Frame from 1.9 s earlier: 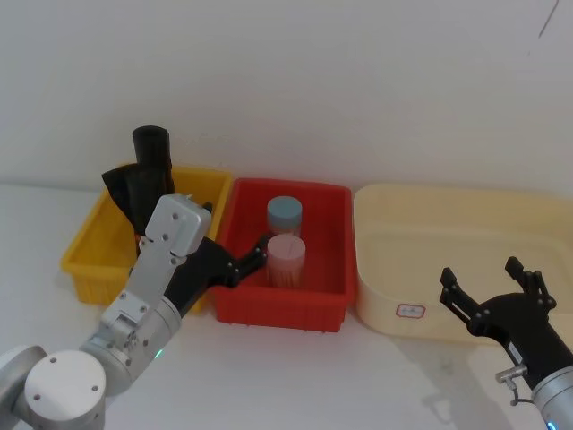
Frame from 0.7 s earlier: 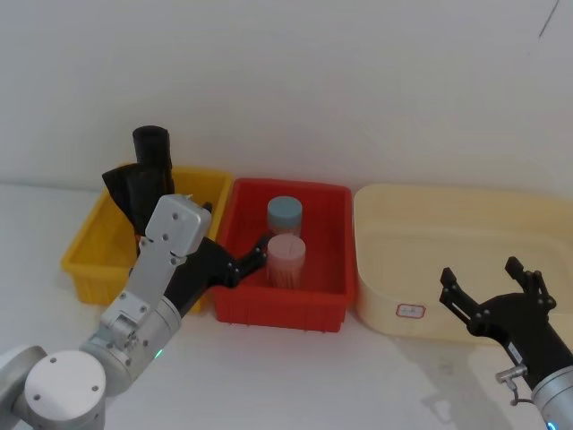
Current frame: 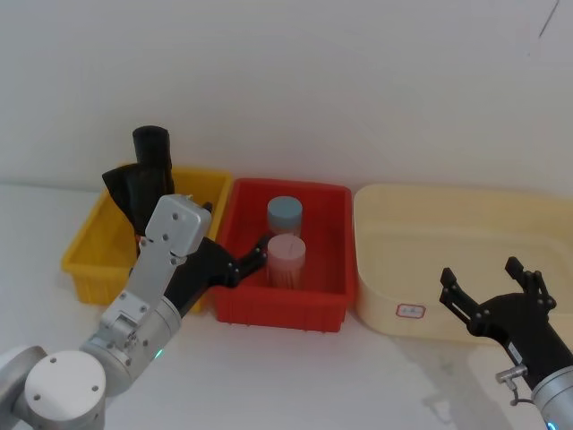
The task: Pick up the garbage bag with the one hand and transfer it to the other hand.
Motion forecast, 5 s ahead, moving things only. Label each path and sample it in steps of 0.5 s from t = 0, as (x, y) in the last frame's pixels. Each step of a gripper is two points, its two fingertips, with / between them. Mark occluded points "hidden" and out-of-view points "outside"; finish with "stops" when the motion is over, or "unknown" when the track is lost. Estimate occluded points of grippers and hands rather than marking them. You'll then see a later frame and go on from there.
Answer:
left gripper: (207, 208)/(266, 241) (191, 218)/(248, 250) (127, 250)/(195, 278) (80, 257)/(147, 277) (91, 241)/(155, 263) (102, 225)/(162, 249) (114, 214)/(170, 238) (124, 209)/(178, 229) (102, 218)/(161, 238) (97, 221)/(158, 238) (101, 214)/(159, 233)

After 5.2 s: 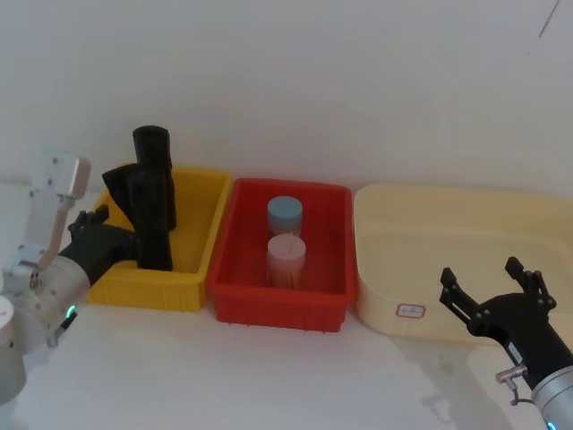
left gripper: (103, 211)/(159, 231) (118, 206)/(172, 225) (134, 204)/(185, 223) (141, 204)/(192, 223) (144, 204)/(195, 223) stops
right gripper: (448, 274)/(513, 263) (448, 274)/(513, 263) (446, 274)/(511, 263) (419, 266)/(479, 250) (375, 252)/(428, 229) (348, 249)/(399, 224) (326, 248)/(374, 224) (304, 247)/(350, 223) (290, 247)/(336, 221) (282, 248)/(327, 221) (276, 249)/(320, 223)

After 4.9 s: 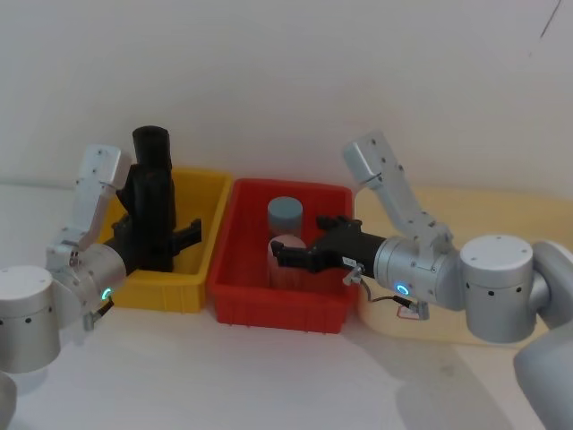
toothpick jar with pink lid: (286, 262) (286, 262) (286, 262) (286, 262) (287, 262) (292, 260) (295, 257) (308, 244) (341, 228) (401, 230) (467, 245)
left gripper: (144, 206)/(197, 226) (144, 206)/(197, 226) (144, 206)/(197, 226) (144, 206)/(197, 226) (144, 206)/(197, 226) (144, 206)/(197, 226) (144, 206)/(197, 226) (156, 211)/(191, 224) (160, 213)/(185, 223) stops
right gripper: (277, 248)/(321, 222) (272, 253)/(316, 228) (267, 259)/(310, 234) (267, 264)/(309, 239) (268, 267)/(308, 244) (274, 266)/(304, 247) (278, 262)/(305, 244) (288, 246)/(318, 229) (322, 230)/(360, 213) (381, 229)/(421, 218) (447, 243)/(489, 234)

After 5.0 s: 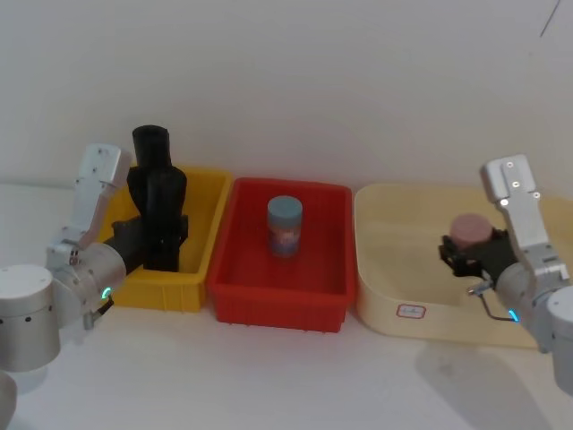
black garbage bag roll: (160, 217) (160, 215) (159, 213) (156, 169) (159, 108) (188, 98) (226, 134) (267, 157) (283, 170) (286, 174) (291, 174)
toothpick jar with pink lid: (467, 245) (517, 260) (534, 256) stops
left gripper: (160, 212)/(184, 222) (160, 211)/(184, 220) (158, 207)/(184, 217) (155, 164)/(182, 173) (162, 105)/(190, 113) (193, 95)/(220, 103) (234, 132)/(257, 140) (276, 155)/(295, 166) (294, 168)/(312, 180) (297, 172)/(314, 184) (302, 172)/(319, 184)
right gripper: (447, 243)/(489, 234) (495, 245)/(540, 239) (509, 249)/(555, 243) (515, 246)/(562, 241) (526, 232)/(571, 227) (543, 212)/(571, 204) (554, 193)/(571, 183) (515, 176)/(571, 165) (461, 165)/(527, 141) (416, 165)/(475, 132) (385, 176)/(432, 143)

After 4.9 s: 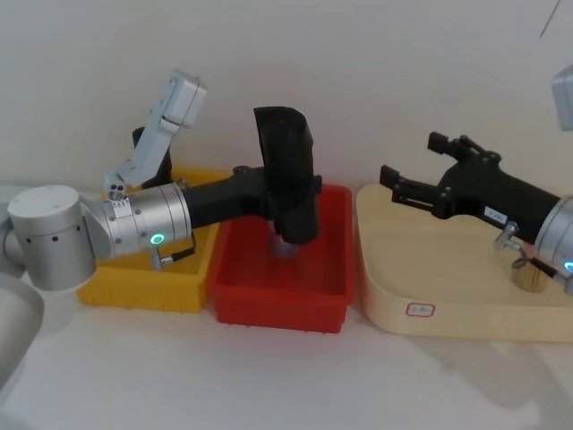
black garbage bag roll: (289, 174) (298, 177) (303, 178) (307, 176) (313, 175) (315, 176) (312, 176) (309, 176) (307, 176) (311, 176) (316, 176)
left gripper: (300, 171)/(318, 184) (309, 174)/(325, 187) (314, 175)/(331, 188) (318, 172)/(334, 185) (324, 170)/(340, 184) (325, 171)/(342, 184) (323, 171)/(340, 185) (320, 172)/(337, 185) (318, 172)/(335, 185) (322, 171)/(339, 185) (328, 170)/(345, 184)
right gripper: (388, 176)/(436, 142) (374, 179)/(415, 150) (361, 174)/(398, 145) (346, 170)/(381, 138) (331, 168)/(367, 131) (319, 167)/(355, 127) (307, 167)/(343, 126) (295, 166)/(330, 125) (284, 163)/(321, 124) (276, 161)/(312, 121) (275, 157)/(310, 121)

